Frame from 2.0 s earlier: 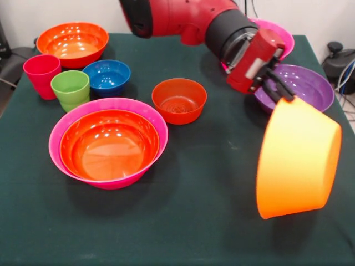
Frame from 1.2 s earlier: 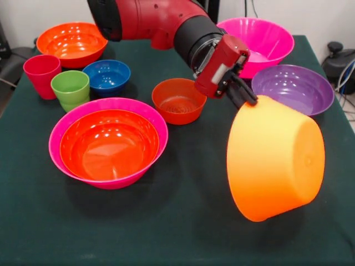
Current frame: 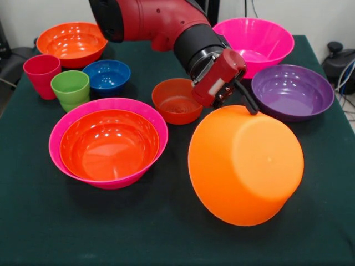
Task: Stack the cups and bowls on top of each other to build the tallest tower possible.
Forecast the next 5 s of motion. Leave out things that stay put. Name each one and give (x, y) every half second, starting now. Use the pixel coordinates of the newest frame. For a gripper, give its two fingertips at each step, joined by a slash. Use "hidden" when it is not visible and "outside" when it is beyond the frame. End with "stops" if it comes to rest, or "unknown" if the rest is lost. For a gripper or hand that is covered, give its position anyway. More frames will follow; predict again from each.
large orange bowl: (245, 165) (240, 165) (221, 174) (216, 176) (215, 178) (228, 181) (250, 183) (266, 181) (283, 177) (302, 168) (244, 184)
gripper: (252, 113)/(236, 129) (249, 115)/(231, 130) (216, 127)/(199, 136) (205, 132)/(192, 141) (199, 135)/(190, 143) (212, 135)/(206, 141) (258, 131)/(247, 137) (268, 133)/(257, 138) (299, 131)/(284, 135) (340, 129)/(320, 129) (301, 138)/(283, 139)

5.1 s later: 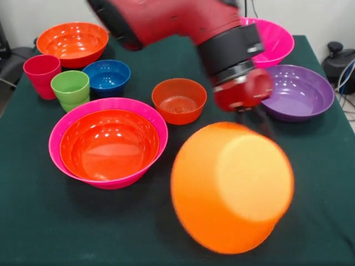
large orange bowl: (231, 187) (195, 206) (188, 209) stops
small translucent orange bowl: (179, 101) (181, 98) (182, 95) (177, 85) stops
gripper: (278, 141)/(262, 142) (189, 145)/(182, 145) (203, 139)/(196, 137) (228, 120)/(221, 117) (254, 97)/(243, 96) (275, 86)/(259, 89) (284, 78)/(264, 84) (272, 72)/(251, 78) (263, 67)/(241, 73) (258, 73)/(238, 77) (248, 74)/(229, 77)

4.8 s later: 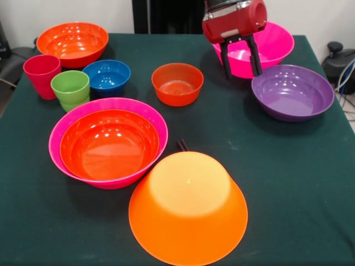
gripper: (257, 75)/(237, 78) (220, 73)/(209, 75) (217, 71)/(217, 71) (224, 71)/(224, 71) (226, 65)/(226, 65) (217, 61)/(217, 61) (210, 61)/(210, 61) (203, 59)/(180, 63) (177, 59)/(153, 63) (181, 66)/(157, 70) (205, 80)/(182, 84)

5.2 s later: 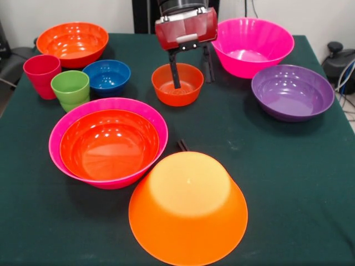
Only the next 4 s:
gripper: (209, 83)/(186, 87) (188, 86)/(166, 90) (159, 87)/(138, 88) (155, 100)/(134, 101) (158, 106)/(138, 107) (156, 93)/(135, 96) (147, 85)/(125, 88) (141, 86)/(118, 89) (139, 86)/(115, 89)

